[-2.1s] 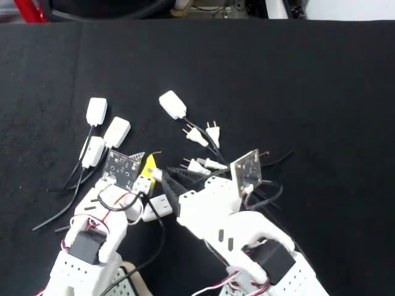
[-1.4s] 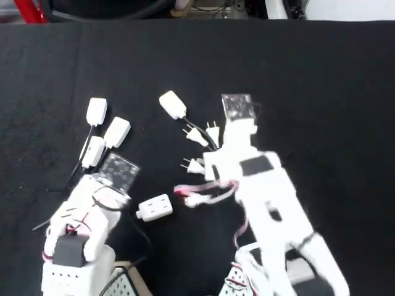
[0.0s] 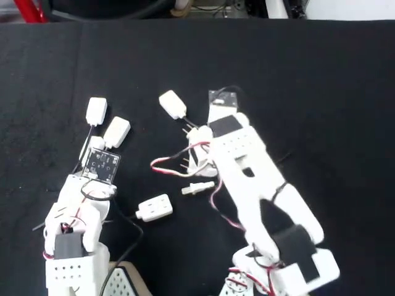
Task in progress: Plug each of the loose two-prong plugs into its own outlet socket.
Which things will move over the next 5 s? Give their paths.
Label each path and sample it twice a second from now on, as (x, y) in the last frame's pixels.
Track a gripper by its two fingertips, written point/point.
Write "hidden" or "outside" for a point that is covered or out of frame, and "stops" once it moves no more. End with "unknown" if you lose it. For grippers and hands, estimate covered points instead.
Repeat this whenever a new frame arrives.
white two-prong plug with black cord: (199, 187) (194, 187) (197, 191) (199, 191) (201, 191) (205, 191) (215, 191) (219, 194) (220, 193) (221, 197) (218, 208)
right gripper: (202, 165)/(224, 161) (197, 178)/(218, 174) (204, 182)/(224, 180) (210, 184)/(223, 181) (213, 181)/(222, 179) (216, 179)/(224, 177) (220, 176)/(227, 175) (213, 180)/(223, 175) (209, 186)/(228, 176) (211, 196)/(232, 186) (211, 203)/(232, 193)

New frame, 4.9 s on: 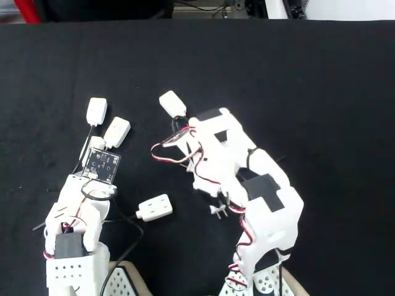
white two-prong plug with black cord: (218, 208) (218, 208) (217, 207) (218, 204) (219, 197) (223, 202) (222, 212) (222, 212) (218, 206) (216, 171) (224, 140)
left gripper: (98, 184)/(104, 185) (98, 184)/(104, 185) (98, 184)/(104, 185) (98, 184)/(104, 185) (98, 184)/(104, 185) (98, 184)/(104, 185) (98, 184)/(104, 185) (98, 184)/(104, 185) (98, 184)/(104, 185) (107, 179)/(114, 181) (157, 157)/(164, 160)
right gripper: (211, 203)/(232, 192) (210, 204)/(230, 194) (208, 204)/(223, 197) (210, 200)/(221, 195) (213, 193)/(223, 189) (216, 198)/(226, 193) (215, 208)/(226, 203) (215, 208)/(226, 203) (212, 206)/(222, 201) (211, 172)/(220, 167) (217, 140)/(229, 137)

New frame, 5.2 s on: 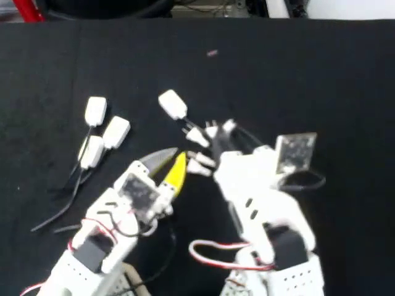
white two-prong plug with black cord: (227, 128) (188, 163) (167, 149) (170, 158) (173, 165) (170, 166) (162, 156) (160, 155) (159, 153) (161, 152) (166, 155)
left gripper: (177, 149)/(185, 152) (175, 155)/(183, 168) (160, 146)/(175, 152) (162, 155)/(174, 165) (163, 165)/(172, 175) (159, 170)/(167, 176) (153, 163)/(160, 169) (152, 162)/(159, 167) (151, 161)/(159, 165) (152, 159)/(160, 164) (155, 160)/(163, 166)
right gripper: (220, 128)/(233, 125) (175, 156)/(185, 150) (170, 169)/(177, 165) (172, 174)/(178, 169) (179, 177)/(185, 173) (197, 173)/(204, 169) (188, 171)/(196, 167) (177, 175)/(186, 168) (166, 179)/(177, 169) (161, 179)/(170, 169) (163, 175)/(174, 164)

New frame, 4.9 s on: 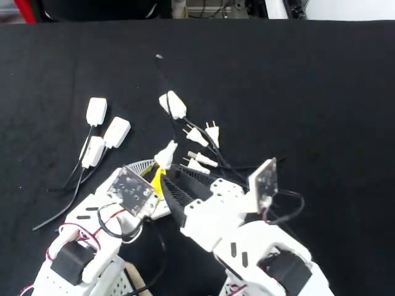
white two-prong plug with black cord: (166, 155) (164, 155) (163, 158) (162, 158) (162, 157) (162, 157) (165, 161) (166, 162) (164, 163) (162, 163) (160, 163)
left gripper: (156, 160)/(164, 166) (152, 159)/(159, 165) (151, 163)/(157, 168) (150, 163)/(156, 168) (149, 163)/(156, 168) (149, 164)/(156, 169) (152, 168)/(158, 172) (153, 169)/(159, 174) (152, 170)/(158, 174) (151, 168)/(157, 172) (149, 165)/(155, 169)
right gripper: (162, 175)/(173, 164) (167, 175)/(179, 165) (157, 172)/(174, 160) (158, 166)/(174, 155) (158, 161)/(174, 151) (156, 161)/(173, 151) (155, 162)/(173, 154) (153, 161)/(173, 155) (152, 161)/(171, 157) (152, 162)/(169, 158) (153, 164)/(169, 160)

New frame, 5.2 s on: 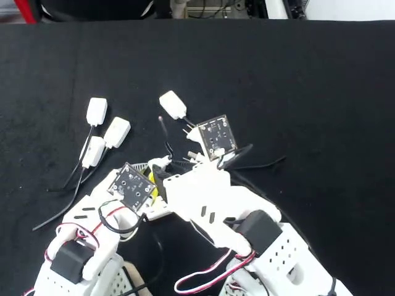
white two-prong plug with black cord: (159, 163) (159, 165) (167, 159) (167, 165) (160, 183) (156, 186) (154, 186) (154, 183) (155, 180) (155, 182) (169, 166)
left gripper: (149, 163)/(154, 168) (145, 165)/(156, 174) (132, 162)/(162, 179) (117, 151)/(159, 164) (104, 137)/(148, 137) (114, 139)/(155, 146) (118, 143)/(159, 153) (106, 143)/(150, 144) (112, 148)/(155, 150) (115, 150)/(158, 154) (108, 150)/(150, 154)
right gripper: (153, 165)/(169, 160) (154, 168)/(167, 163) (162, 162)/(173, 158) (162, 168)/(172, 163) (154, 186)/(165, 179) (152, 191)/(163, 183) (151, 191)/(162, 182) (150, 188)/(161, 179) (150, 185)/(160, 176) (149, 185)/(159, 175) (162, 168)/(171, 160)

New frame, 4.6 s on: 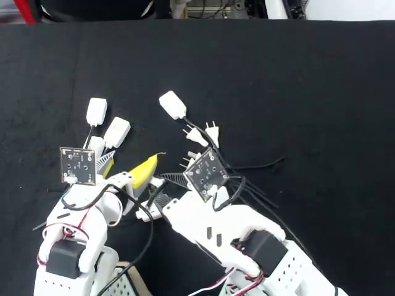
white two-prong plug with black cord: (155, 183) (172, 162) (168, 166) (163, 171) (169, 186) (172, 198) (172, 200) (175, 199) (176, 200) (170, 203) (175, 204)
white outlet socket with black cord: (155, 208) (155, 208) (155, 208) (155, 208) (155, 208) (155, 208) (155, 208) (156, 207) (156, 208) (155, 209) (164, 210)
left gripper: (115, 150)/(158, 154) (106, 150)/(148, 154) (117, 154)/(154, 165) (128, 157)/(160, 177) (102, 162)/(136, 173) (77, 167)/(114, 170) (73, 168)/(110, 170) stops
right gripper: (149, 184)/(159, 175) (165, 163)/(174, 156) (160, 167)/(169, 161) (154, 171)/(164, 165) (163, 188)/(172, 182) (168, 201)/(177, 194) (168, 203)/(177, 196) (171, 202)/(180, 195) (171, 203)/(180, 196) (166, 206)/(175, 198) (171, 207)/(180, 200)

